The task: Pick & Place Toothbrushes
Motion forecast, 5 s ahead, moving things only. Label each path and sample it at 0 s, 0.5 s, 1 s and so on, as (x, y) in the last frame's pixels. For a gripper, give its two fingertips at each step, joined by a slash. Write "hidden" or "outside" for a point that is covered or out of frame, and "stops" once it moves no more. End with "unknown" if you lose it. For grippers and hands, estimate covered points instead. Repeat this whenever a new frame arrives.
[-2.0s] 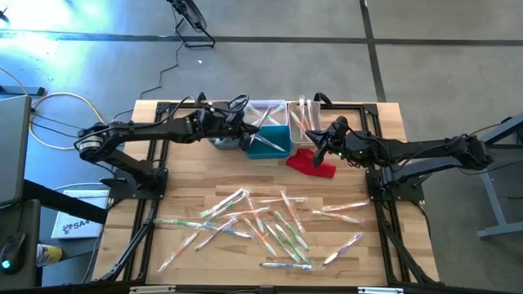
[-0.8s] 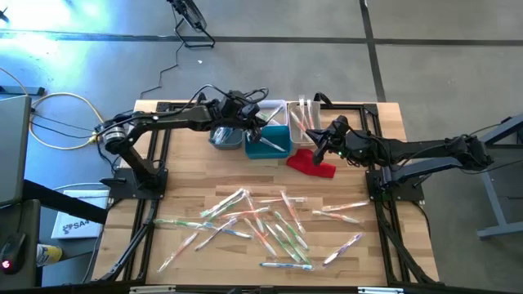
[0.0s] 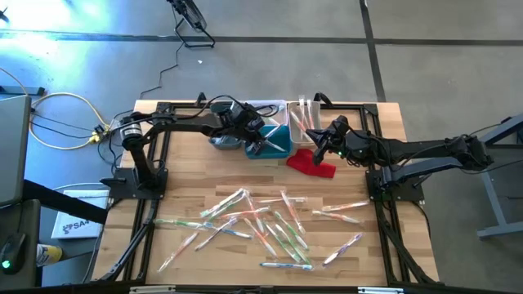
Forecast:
robot's left gripper: (265, 139)/(265, 139) (263, 139)/(264, 140) (262, 137)/(265, 142) (266, 135)/(268, 138) (262, 140)/(262, 140) (247, 146)/(247, 147) (239, 164)/(239, 165) (232, 190)/(232, 190) (230, 200)/(230, 200) (232, 198)/(232, 198) (231, 191)/(235, 195)

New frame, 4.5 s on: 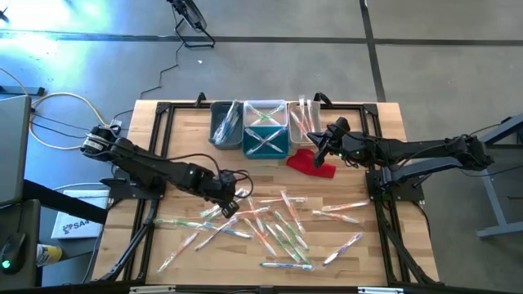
wrapped green toothbrush: (222, 203) (222, 203) (222, 203) (222, 203) (222, 203) (222, 203) (222, 203) (223, 204) (221, 203) (215, 195) (219, 182)
robot's left gripper: (232, 198)/(232, 198) (231, 191)/(235, 195) (230, 191)/(234, 196) (229, 195)/(233, 199) (229, 194)/(232, 198) (229, 195)/(232, 199) (229, 196)/(233, 200) (231, 198)/(231, 199) (227, 197)/(228, 198) (224, 188)/(225, 189) (227, 173)/(228, 174)

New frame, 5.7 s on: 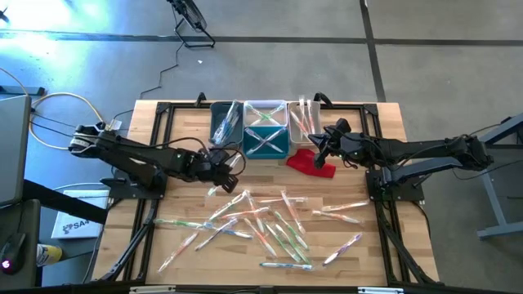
wrapped green toothbrush: (224, 175) (229, 150) (233, 126) (240, 108) (250, 100) (260, 97) (264, 102) (264, 110) (265, 113) stops
robot's left gripper: (231, 167)/(232, 167) (243, 143)/(243, 144) (247, 110)/(248, 110) (242, 98)/(243, 98) (259, 90)/(259, 90) (271, 86)/(271, 87) (270, 97)/(270, 98) (270, 106)/(270, 107) (270, 106)/(271, 108) (271, 106)/(274, 111) (273, 103)/(276, 109)
robot's right gripper: (308, 136)/(308, 136) (309, 136)/(309, 136) (309, 136)/(309, 135) (316, 125)/(317, 125) stops

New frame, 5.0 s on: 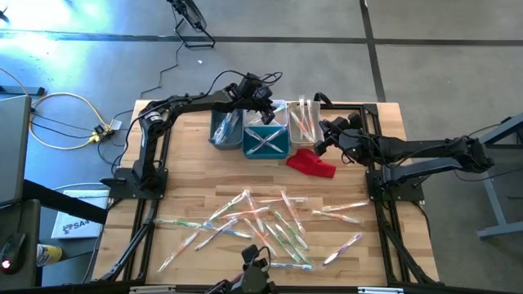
robot's left gripper: (273, 103)/(276, 109) (273, 103)/(277, 109) (273, 104)/(277, 109) (276, 103)/(279, 108) (280, 108)/(283, 115) (256, 113)/(259, 119) (231, 123)/(233, 130) (231, 145)/(231, 150) (231, 149)/(231, 152) (231, 150)/(232, 153) (235, 164)/(239, 169)

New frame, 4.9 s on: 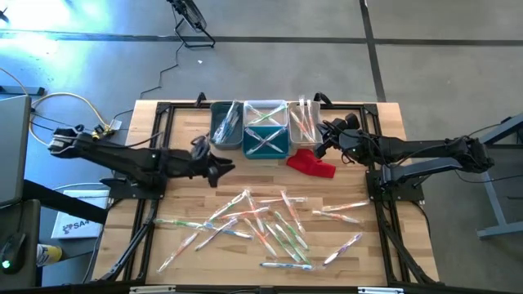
wrapped pale toothbrush: (227, 207) (227, 207) (227, 207) (227, 207) (227, 207) (227, 206) (226, 204) (222, 194) (239, 170) (258, 149) (261, 145)
robot's left gripper: (233, 162)/(236, 166) (232, 174)/(238, 180) (232, 192)/(237, 197) (231, 196)/(236, 201) (233, 199)/(238, 204) (230, 200)/(235, 206) (232, 203)/(233, 203) (220, 196)/(220, 196) (243, 169)/(243, 170) (265, 144)/(265, 145) (265, 144)/(265, 145)
robot's right gripper: (317, 125)/(317, 125) (317, 125)/(317, 125) (317, 126)/(317, 125) (317, 126)/(317, 126) (315, 129)/(315, 129) (316, 130)/(316, 129) (316, 130)/(316, 129) (316, 130)/(316, 129) (309, 132)/(309, 132) (299, 144)/(299, 144) (282, 150)/(283, 145)

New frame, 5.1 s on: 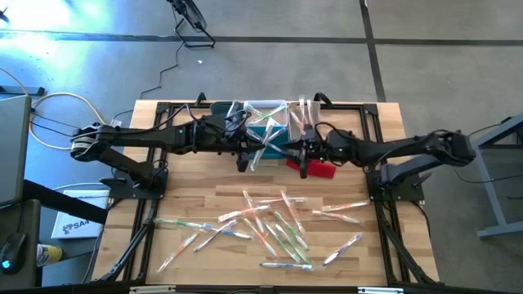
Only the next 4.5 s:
wrapped pale toothbrush: (261, 145) (261, 145) (269, 147) (273, 148) stops
robot's left gripper: (265, 144)/(265, 145) (265, 145)/(265, 145) (274, 147)/(274, 148) (275, 147)/(276, 147) (275, 147)/(276, 147) (275, 147)/(275, 148) (274, 145)/(276, 150) (273, 143)/(277, 152) (273, 143)/(276, 152) (259, 133)/(264, 143)
robot's right gripper: (278, 153)/(280, 146) (269, 157)/(269, 148) (269, 160)/(269, 151) (269, 162)/(269, 153) (269, 158)/(269, 155) stops

